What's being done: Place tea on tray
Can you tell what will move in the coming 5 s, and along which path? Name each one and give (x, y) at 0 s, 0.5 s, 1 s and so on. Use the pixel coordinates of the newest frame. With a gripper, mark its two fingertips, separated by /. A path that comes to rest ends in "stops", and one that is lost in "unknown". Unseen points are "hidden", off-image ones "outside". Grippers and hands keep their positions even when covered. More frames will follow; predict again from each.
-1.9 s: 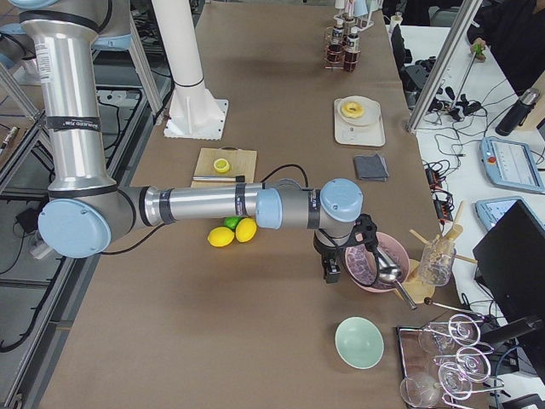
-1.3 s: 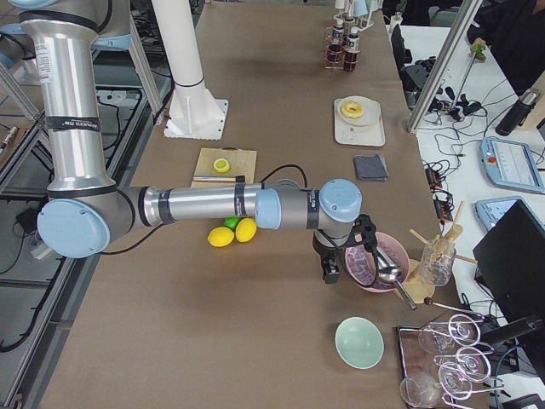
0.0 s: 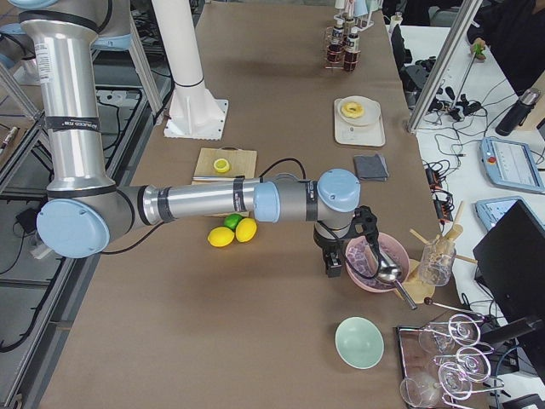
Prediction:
robot's left gripper: outside/(305, 3) outside/(303, 3) (307, 9)/(306, 13) (317, 13)/(317, 20) (326, 15)/(323, 25) (334, 18)/(332, 27) (343, 18)/(341, 27) (344, 20)/(342, 29) stops
robot's right gripper: (321, 242)/(329, 271) (320, 244)/(327, 274) (318, 247)/(324, 277) (317, 248)/(323, 279) (315, 250)/(321, 280) (314, 251)/(320, 281) (314, 249)/(320, 279) stops

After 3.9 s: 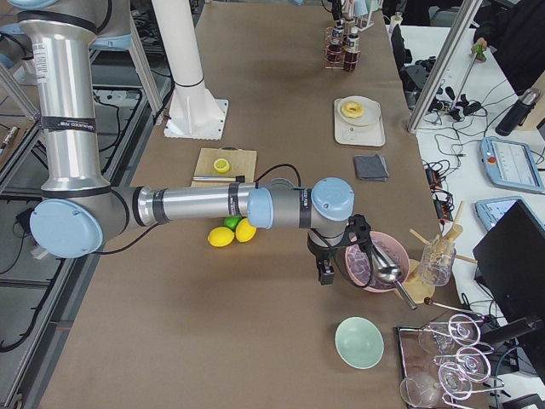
dark tea bottle with white cap: (336, 43) (336, 43) (336, 43) (336, 43) (336, 42) (336, 42) (338, 33) (337, 25) (331, 21) (320, 31) (309, 40)
robot's left gripper: (343, 22)/(341, 29) (340, 26)/(338, 32) (342, 23)/(340, 29) (343, 23)/(342, 28) (343, 25)/(342, 29) (344, 25)/(343, 28) (347, 19)/(347, 21) (348, 7)/(347, 10) (339, 1)/(339, 4) outside (317, 8)/(317, 10)

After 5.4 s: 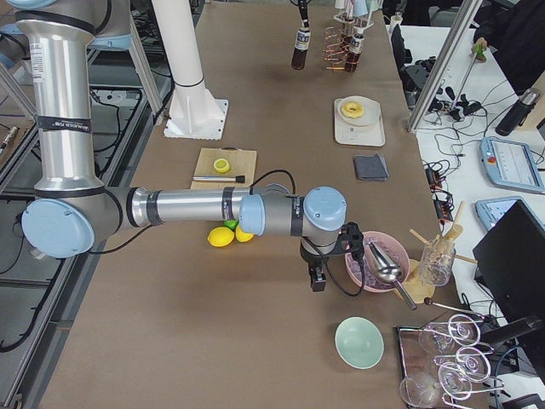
dark tea bottle with white cap: (301, 48) (296, 66) (291, 84) (290, 91) (290, 97) (290, 102) stops
robot's left gripper: (308, 28)/(308, 31) (297, 48)/(297, 52) (295, 63)/(296, 67) (293, 74)/(294, 79) (295, 81)/(296, 85) (294, 82)/(295, 86) (293, 84)/(293, 88) (293, 84)/(293, 89) (292, 79)/(293, 90) (299, 65)/(299, 76) (315, 57)/(314, 66)

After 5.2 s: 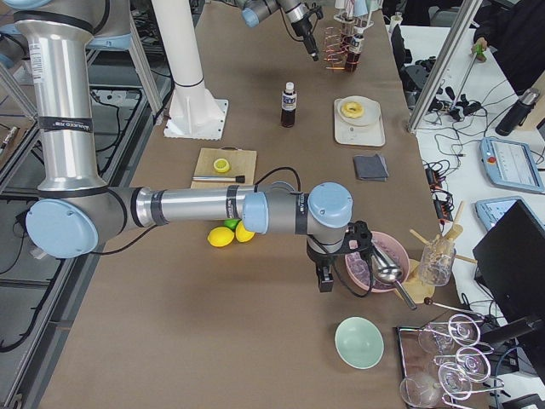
robot's left gripper: (319, 57)/(318, 63) (324, 56)/(323, 60) (321, 43)/(320, 46) (319, 17)/(315, 22) (316, 3)/(312, 9) outside/(311, 2) stops
robot's right gripper: (317, 254)/(322, 285) (324, 248)/(329, 279) (327, 240)/(333, 271) (326, 182)/(330, 208) (312, 119)/(313, 140) (291, 79)/(290, 95) (286, 72)/(284, 86) (286, 73)/(285, 87) (288, 74)/(287, 88) (291, 78)/(289, 91) (291, 82)/(290, 93)

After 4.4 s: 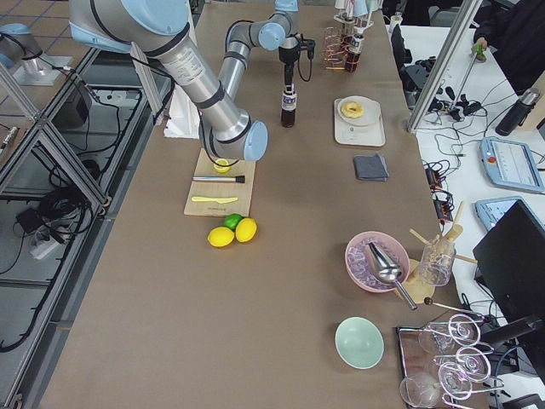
dark tea bottle with white cap: (289, 106) (291, 104) (293, 103) (302, 101) (327, 97) (355, 106) (358, 112) (359, 118) (360, 122) (360, 122) hidden
robot's right gripper: (290, 78)/(289, 91) (291, 81)/(290, 92) (291, 87)/(291, 91) (303, 78)/(302, 83) (332, 75)/(332, 79) (361, 84)/(361, 89) (369, 94)/(369, 98) (368, 99)/(368, 104) (366, 101)/(366, 106) (366, 91)/(366, 102) (351, 81)/(350, 94)

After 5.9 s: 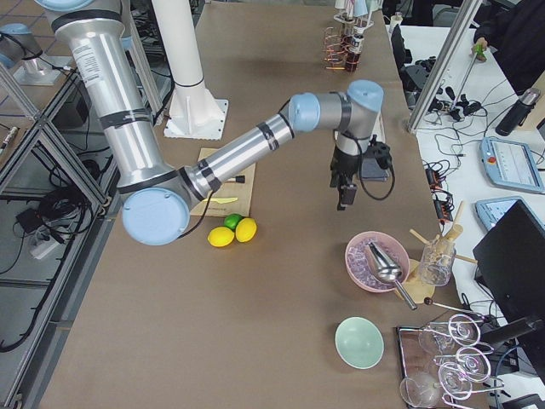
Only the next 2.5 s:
robot's right gripper: (333, 187)/(340, 208) (332, 256)/(339, 286) (330, 273)/(333, 305) (336, 258)/(340, 289) (337, 252)/(341, 283) (334, 254)/(338, 285)

